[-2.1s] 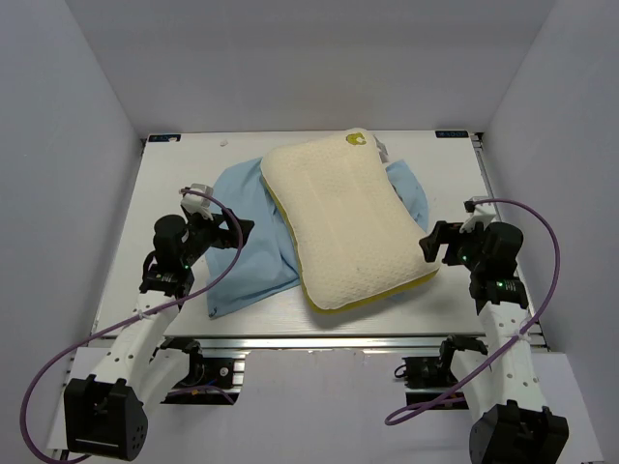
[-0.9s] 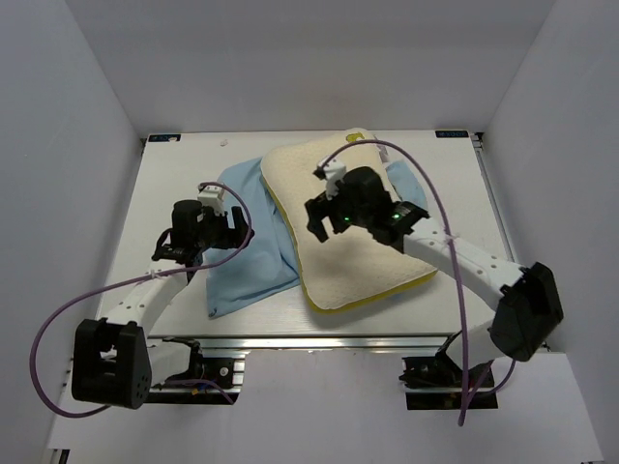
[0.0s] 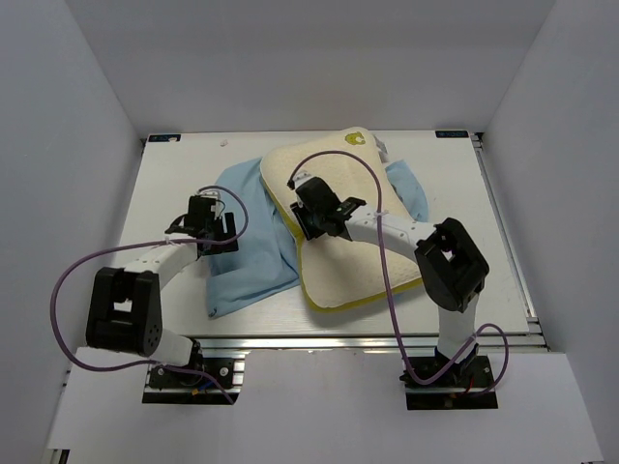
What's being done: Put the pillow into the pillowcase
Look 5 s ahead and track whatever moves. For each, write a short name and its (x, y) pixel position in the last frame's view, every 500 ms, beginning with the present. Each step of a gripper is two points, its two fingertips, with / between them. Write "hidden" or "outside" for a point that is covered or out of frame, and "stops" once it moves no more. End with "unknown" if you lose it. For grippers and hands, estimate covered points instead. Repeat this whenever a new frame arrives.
cream pillow with yellow band: (346, 221) (348, 225) (366, 201) (368, 205) (374, 212) (377, 220) (363, 238) (360, 261) (368, 259) stops
light blue pillowcase: (300, 232) (294, 242) (292, 246) (292, 247) (294, 250) (292, 249) (272, 247) stops
robot's left gripper: (207, 249)/(233, 246) (224, 247)/(224, 247) (218, 239)/(222, 238) (258, 214)/(276, 216) (267, 220)/(279, 223) (262, 209)/(262, 209) (221, 189)/(221, 189) (230, 189)/(230, 189) (232, 173)/(250, 173) (266, 225)/(284, 227) (278, 229)/(298, 232)
robot's right gripper: (305, 231)/(314, 226) (314, 233)/(314, 233) (345, 189)/(345, 189) (355, 192)/(355, 192) (364, 201)/(364, 201) (368, 208)/(368, 208) (363, 230)/(363, 230) (363, 287)/(363, 287) (365, 262)/(365, 230) (324, 221)/(344, 205) (406, 205)/(434, 201)

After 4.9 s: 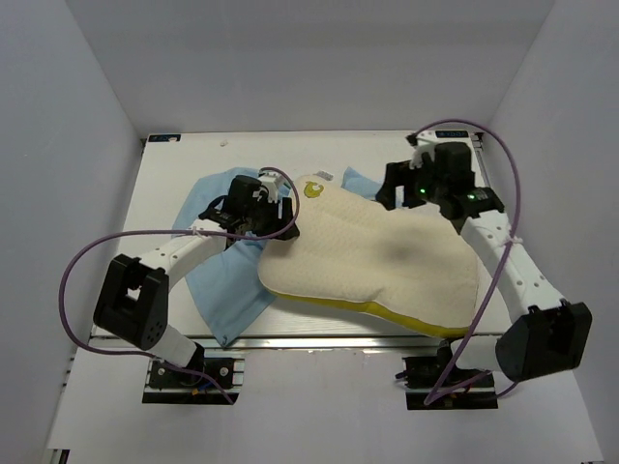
cream pillow with yellow band: (368, 259) (369, 258) (379, 243) (404, 210) (422, 215) (427, 248) stops
robot's left gripper: (279, 229)/(298, 232) (283, 232)/(296, 234) (292, 234)/(296, 235) (302, 221)/(304, 222) (345, 229)/(346, 230) (345, 244)/(351, 246) (323, 216)/(344, 224) (276, 206)/(298, 212) (276, 208)/(297, 215) (275, 205)/(296, 214) (290, 200)/(309, 211)
robot's right gripper: (377, 197)/(403, 190) (437, 251)/(468, 255) (445, 258)/(445, 258) (479, 180)/(479, 180) (500, 173)/(501, 173) (458, 173)/(491, 161) (350, 210)/(370, 196) (350, 218)/(369, 206) (357, 224)/(375, 211) (353, 227)/(365, 219) (355, 227)/(365, 219)

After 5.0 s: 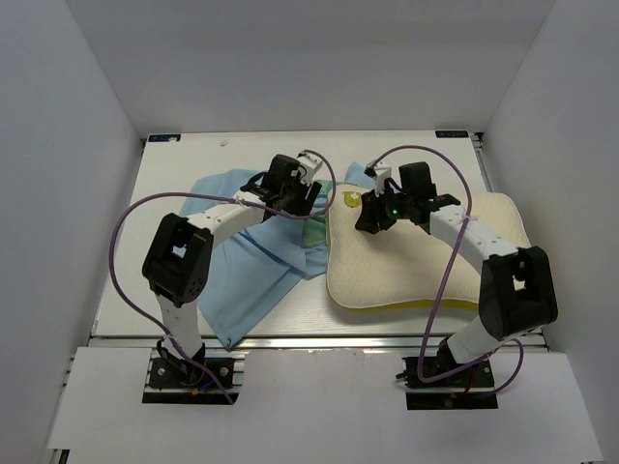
cream pillow with yellow band: (427, 248) (427, 248) (427, 248) (427, 248) (427, 248) (427, 248) (427, 248) (427, 248) (427, 248) (427, 248) (416, 257)
robot's left gripper: (291, 198)/(310, 208) (284, 205)/(298, 214) (292, 208)/(292, 208) (291, 201)/(309, 207) (294, 224)/(308, 228) (296, 218)/(296, 218) (295, 188)/(295, 188) (300, 183)/(300, 183) (300, 183)/(300, 183) (299, 186)/(299, 186) (301, 172)/(301, 172)
robot's right gripper: (356, 226)/(364, 220) (354, 226)/(369, 213) (353, 231)/(367, 218) (355, 236)/(369, 223) (355, 237)/(369, 225) (355, 239)/(369, 226) (355, 238)/(370, 225) (351, 230)/(369, 214) (345, 235)/(369, 225) (351, 237)/(351, 237) (349, 254)/(350, 254)

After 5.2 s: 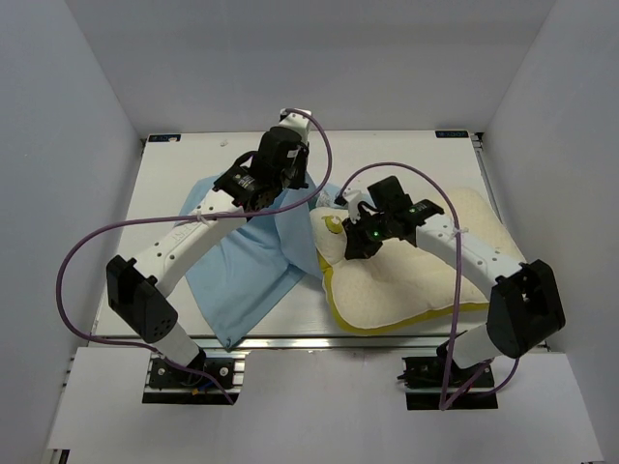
cream pillow with yellow band: (412, 261) (395, 242) (391, 247) (391, 253) (393, 253) (395, 260) (392, 262) (389, 260) (384, 249) (380, 236) (392, 228)
light blue pillowcase: (266, 244) (265, 246) (264, 247) (260, 249) (257, 251) (257, 251) (257, 251) (256, 251) (256, 251) (256, 249) (267, 231)
robot's left gripper: (302, 169)/(302, 169) (307, 211)/(307, 211) (304, 199)/(304, 199) (297, 190)/(297, 190) (269, 186)/(269, 186) (277, 182)/(277, 182) (284, 190)/(284, 190) (282, 189)/(282, 189) (293, 200)/(293, 200) (303, 220)/(303, 220) (304, 217)/(304, 217)
robot's right gripper: (346, 256)/(347, 255) (327, 213)/(328, 212) (327, 238)/(327, 237) (318, 253)/(319, 252) (349, 218)/(350, 217) (338, 255)/(338, 254) (327, 257)/(328, 256) (329, 256)/(329, 254) (316, 243)/(316, 242) (314, 215)/(315, 214) (337, 177)/(338, 176)

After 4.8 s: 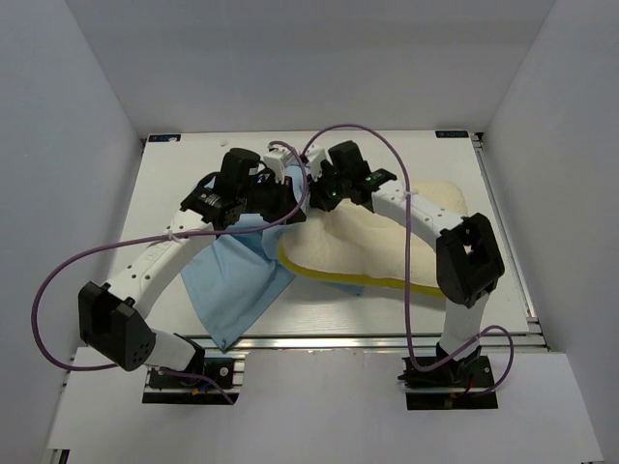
cream pillow with yellow band: (379, 233) (400, 224) (403, 226) (406, 228) (406, 228) (406, 228) (406, 228) (406, 228) (406, 228) (404, 228) (401, 222)
light blue pillowcase: (256, 247) (274, 220) stops
robot's left gripper: (306, 218)/(306, 218) (306, 216)/(306, 216) (310, 214)/(310, 214) (326, 212)/(329, 212) (319, 182)/(336, 183) (269, 232)/(293, 233) (280, 247)/(304, 246) (293, 227)/(312, 226) (292, 221)/(306, 218) (296, 217)/(296, 217) (288, 214)/(288, 214)
robot's right gripper: (313, 202)/(314, 201) (346, 175)/(347, 174) (341, 182)/(356, 176) (367, 184)/(387, 165) (356, 264)/(366, 236) (353, 247)/(367, 222) (350, 247)/(363, 225) (349, 247)/(362, 226) (348, 247)/(361, 226) (349, 244)/(358, 230) (348, 217)/(348, 217)

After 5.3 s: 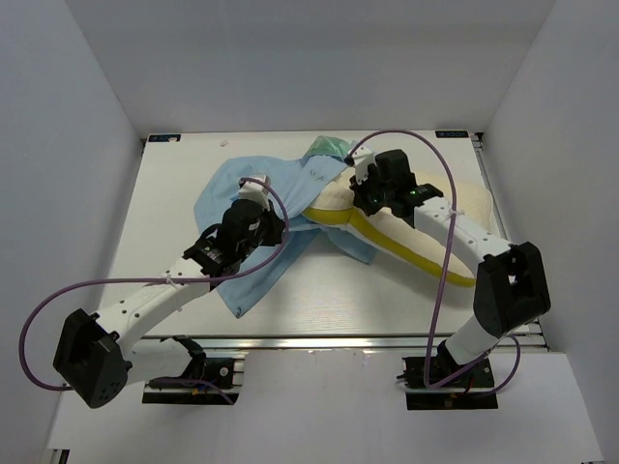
cream pillow with yellow band: (400, 216) (391, 207) (384, 203) (377, 198) (367, 199) (362, 207) (356, 222) stops
light blue pillowcase: (274, 217) (270, 223) (267, 229) (266, 231) (263, 236) (257, 239) (253, 246) stops
robot's left gripper: (283, 223)/(283, 223) (312, 202)/(312, 202) (315, 218)/(315, 218) (336, 205)/(336, 205) (339, 199)/(339, 199) (335, 226)/(335, 226) (314, 274)/(318, 273) (292, 238)/(317, 234) (291, 218)/(322, 219) (283, 198)/(311, 199) (281, 197)/(306, 198)
robot's right gripper: (357, 201)/(357, 201) (341, 200)/(341, 200) (338, 180)/(338, 180) (317, 195)/(317, 195) (313, 181)/(313, 181) (305, 198)/(305, 198) (326, 232)/(340, 219) (357, 217)/(374, 197) (340, 185)/(355, 163) (334, 184)/(347, 164) (333, 181)/(348, 162)

